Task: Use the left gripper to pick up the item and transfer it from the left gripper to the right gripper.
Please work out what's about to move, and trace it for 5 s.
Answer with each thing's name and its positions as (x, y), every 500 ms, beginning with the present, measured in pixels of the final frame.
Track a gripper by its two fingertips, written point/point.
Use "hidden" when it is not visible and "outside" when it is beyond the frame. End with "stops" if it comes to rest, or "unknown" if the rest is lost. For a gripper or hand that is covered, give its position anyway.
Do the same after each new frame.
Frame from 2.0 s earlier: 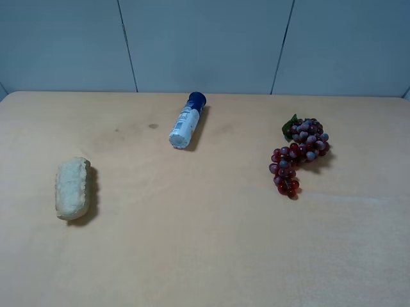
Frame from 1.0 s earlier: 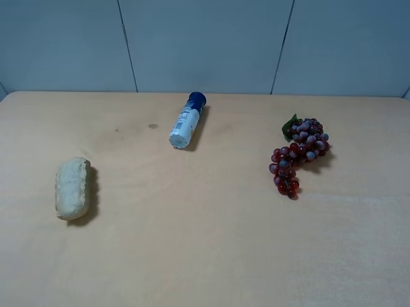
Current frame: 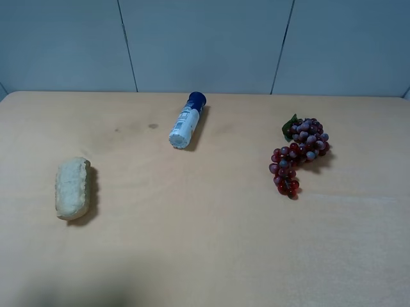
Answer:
pale bread loaf: (73, 189) (73, 189) (73, 189) (73, 189) (73, 190) (72, 183) (74, 127) (86, 92) (144, 103) (205, 118) (216, 121)
left gripper: outside (1, 194)/(40, 190) (21, 203)/(63, 199) (42, 213)/(86, 207) (55, 218)/(91, 214) (52, 205)/(80, 208) (50, 148)/(76, 154) (56, 113)/(79, 122) (112, 122)/(126, 133) (175, 124)/(179, 144) (192, 125)/(195, 146)

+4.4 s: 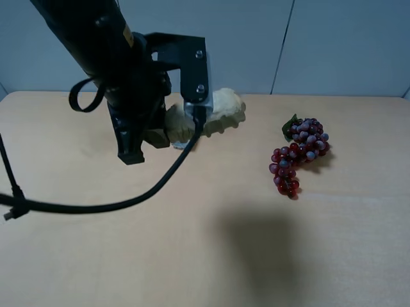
pale bread loaf: (202, 117) (214, 121) (225, 124) (228, 124) (229, 123) (231, 122) (245, 122) (265, 133) (265, 137) (264, 139) (263, 141)
left gripper: (172, 124)/(176, 144) (189, 125)/(192, 146) (206, 126)/(208, 148) (211, 125)/(212, 147) (213, 124)/(214, 146) (215, 123)/(215, 145) (227, 122)/(228, 143) (247, 129)/(247, 151) (246, 129)/(246, 155) (242, 125)/(241, 169) (241, 122)/(239, 176)
right gripper: outside outside (311, 127)/(352, 147) (295, 123)/(329, 144) (273, 118)/(299, 141) (252, 113)/(269, 137) (249, 117)/(264, 140) (250, 124)/(262, 142) (252, 131)/(262, 138) (253, 134)/(262, 140) (254, 136)/(263, 142)

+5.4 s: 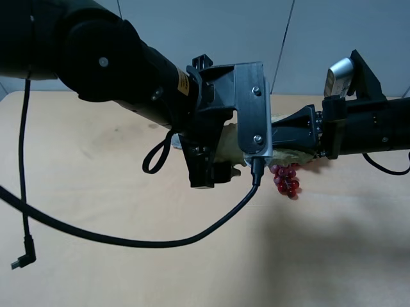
pale bread loaf: (263, 141) (258, 141) (258, 145) (259, 147) (262, 146) (263, 146) (263, 146) (264, 142) (265, 137) (274, 120) (291, 91)
left gripper: (242, 119)/(240, 173) (197, 91)/(209, 136) outside outside outside outside outside outside outside outside outside
right gripper: (254, 138)/(263, 143) (254, 138)/(263, 143) (254, 142)/(264, 146) (255, 144)/(264, 148) (257, 143)/(266, 147) (259, 142)/(268, 147) (259, 142)/(268, 146) (259, 138)/(268, 143) (259, 133)/(268, 138) (266, 115)/(274, 120) (283, 88)/(289, 94)

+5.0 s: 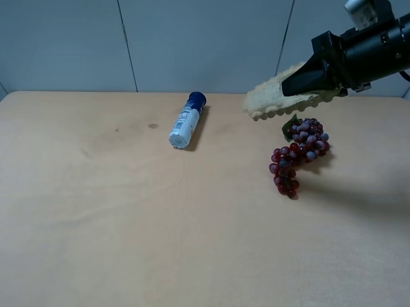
pale bread loaf: (291, 91) (306, 117) (327, 157) (342, 208) (333, 216) (325, 224) stops
right gripper: (283, 88)/(289, 94) (294, 114)/(300, 118) (316, 155)/(320, 155) (330, 205)/(331, 199) (325, 209)/(339, 203) (320, 214)/(346, 208) (338, 194)/(365, 190) (369, 159)/(390, 159) outside outside outside

